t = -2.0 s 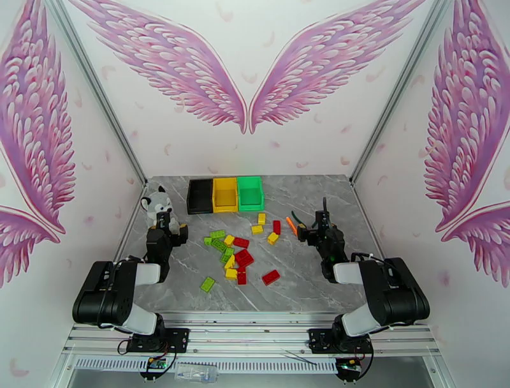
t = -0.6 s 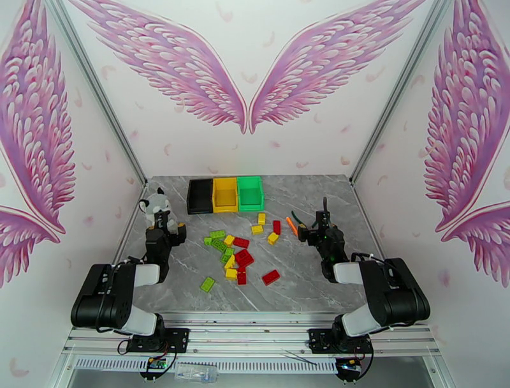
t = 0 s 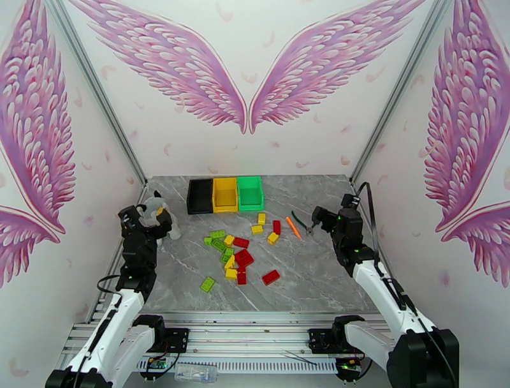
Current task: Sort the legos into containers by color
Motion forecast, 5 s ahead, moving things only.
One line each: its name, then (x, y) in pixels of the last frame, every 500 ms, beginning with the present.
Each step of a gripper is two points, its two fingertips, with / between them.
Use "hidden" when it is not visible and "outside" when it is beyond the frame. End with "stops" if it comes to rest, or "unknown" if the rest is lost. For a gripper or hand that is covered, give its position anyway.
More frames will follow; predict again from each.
green lego brick: (207, 284) (207, 284) (207, 284) (207, 284) hidden hidden hidden hidden hidden hidden (226, 192)
left gripper: (132, 212)/(162, 210) (143, 224)/(166, 227) (199, 240)/(212, 255) (202, 267)/(214, 283) (202, 274)/(212, 290) (203, 278)/(212, 288) (203, 277)/(212, 284) (202, 270)/(210, 276) (204, 227)/(212, 233) (212, 193)/(219, 199) (215, 184)/(224, 198)
right gripper: (316, 219)/(343, 224) (308, 227)/(330, 239) (273, 240)/(295, 248) (263, 263)/(285, 267) (264, 267)/(286, 271) (264, 267)/(287, 271) (263, 263)/(285, 267) (257, 253)/(280, 259) (241, 223)/(258, 232) (246, 207)/(259, 218) (248, 210)/(264, 222)

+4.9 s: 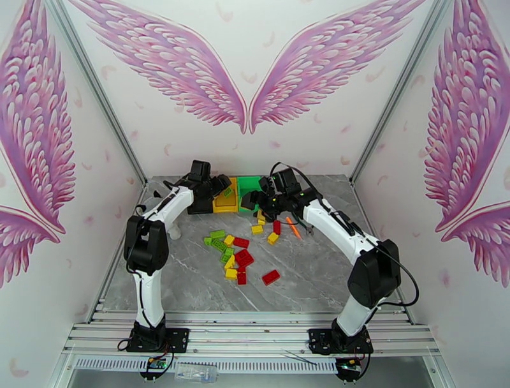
red lego brick: (271, 277) (271, 277) (271, 277) (271, 277) (268, 275) (264, 263) (261, 246) (259, 216) (248, 198) (248, 192) (248, 192)
left gripper: (214, 180)/(224, 194) (215, 196)/(224, 212) (208, 231)/(216, 249) (203, 244)/(210, 263) (199, 245)/(207, 263) (202, 238)/(210, 256) (209, 226)/(217, 243) (220, 203)/(227, 220) (222, 187)/(230, 203) (216, 192)/(224, 208) (219, 235)/(224, 252)
right gripper: (246, 206)/(261, 219) (257, 224)/(276, 233) (265, 267)/(288, 271) (262, 282)/(286, 285) (259, 274)/(276, 277) (258, 259)/(270, 262) (256, 241)/(268, 245) (256, 211)/(266, 218) (251, 183)/(260, 196) (253, 191)/(264, 204) (254, 235)/(270, 242)

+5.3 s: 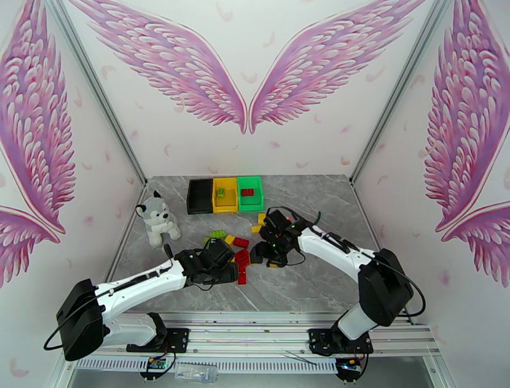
yellow lego brick: hidden (231, 274) hidden (231, 275) (231, 275) hidden (198, 197) (199, 200) hidden (199, 192) (199, 192)
left gripper: (222, 261)/(225, 279) (224, 268)/(226, 286) (229, 268)/(230, 282) (229, 269)/(230, 280) (221, 258)/(222, 268) (203, 226)/(206, 235) (195, 192)/(198, 201) (196, 179)/(200, 194) (207, 188)/(213, 204) (198, 213)/(204, 230) (194, 228)/(201, 245)
right gripper: (254, 261)/(274, 266) (262, 270)/(282, 275) (262, 270)/(282, 275) (262, 269)/(282, 274) (256, 260)/(275, 265) (245, 241)/(262, 248) (241, 220)/(256, 231) (243, 217)/(257, 228) (247, 220)/(262, 229) (254, 228)/(271, 235) (260, 237)/(278, 242)

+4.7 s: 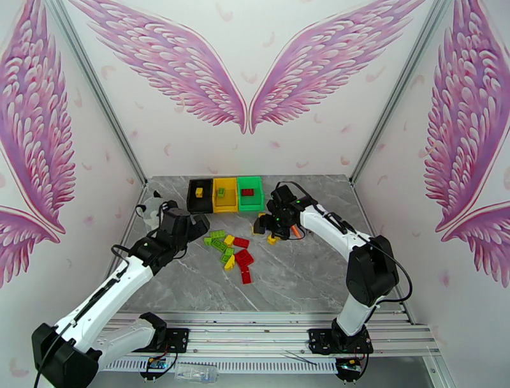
red lego brick: (245, 275) (245, 275) (245, 275) (245, 275) (245, 275) (247, 275) (248, 275) (254, 240) (253, 205) (252, 199) (251, 200)
left gripper: (191, 222)/(198, 239) (196, 232)/(202, 249) (215, 248)/(220, 264) (223, 253)/(226, 270) (216, 249)/(220, 266) (202, 250)/(207, 267) (194, 251)/(201, 269) (210, 223)/(217, 240) (219, 192)/(226, 207) (214, 199)/(222, 214) (202, 222)/(210, 238)
right gripper: (257, 232)/(275, 238) (262, 240)/(280, 244) (264, 246)/(282, 250) (264, 249)/(283, 253) (252, 259)/(271, 262) (246, 272)/(263, 271) (245, 280)/(258, 276) (249, 240)/(261, 240) (250, 197)/(261, 205) (251, 199)/(264, 208) (249, 236)/(268, 239)

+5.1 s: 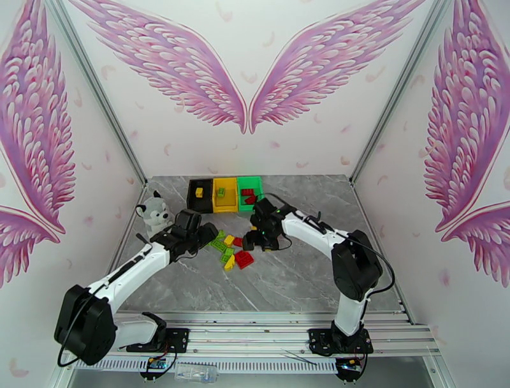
red lego brick: (246, 261) (246, 261) (248, 260) (251, 258) (253, 243) (251, 208) (250, 196) stops
left gripper: (198, 228)/(206, 245) (192, 237)/(199, 254) (193, 237)/(201, 255) (199, 232)/(207, 249) (207, 219)/(214, 235) (215, 192)/(223, 207) (217, 185)/(225, 199) (217, 197)/(224, 211) (218, 213)/(223, 228) (219, 226)/(223, 242) (218, 226)/(222, 242)
right gripper: (248, 250)/(269, 250) (240, 265)/(255, 256) (241, 267)/(251, 256) (246, 262)/(253, 253) (249, 243)/(255, 240) (247, 205)/(257, 211) (245, 184)/(256, 197) (251, 191)/(264, 203) (262, 208)/(277, 216) (270, 223)/(287, 227) (272, 225)/(284, 227)

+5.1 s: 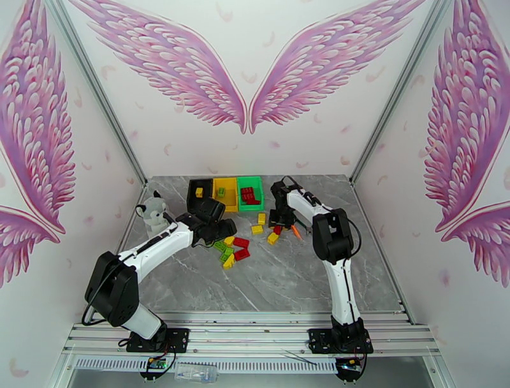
red lego brick: (278, 228) (279, 225) (264, 213) (248, 201) stops
yellow lego brick: (273, 238) (273, 238) (273, 238) (273, 238) (273, 238) (273, 238) (273, 238) (272, 238) (272, 239) (272, 239) (231, 210)
left gripper: (218, 226)/(222, 242) (223, 211)/(228, 227) (221, 198)/(227, 214) (218, 186)/(226, 200) (219, 201)/(225, 216) (232, 211)/(240, 226) (249, 220)/(260, 233) (265, 229)/(277, 239) (265, 236)/(277, 242) (266, 236)/(277, 242) (226, 206)/(236, 212)
right gripper: (273, 225)/(284, 228) (273, 221)/(284, 223) (263, 202)/(273, 209) (251, 183)/(261, 195) (257, 194)/(270, 205) (270, 214)/(284, 224) (284, 237)/(300, 247) (297, 256)/(314, 267) (297, 257)/(315, 267) (294, 254)/(310, 264) (266, 226)/(279, 236)

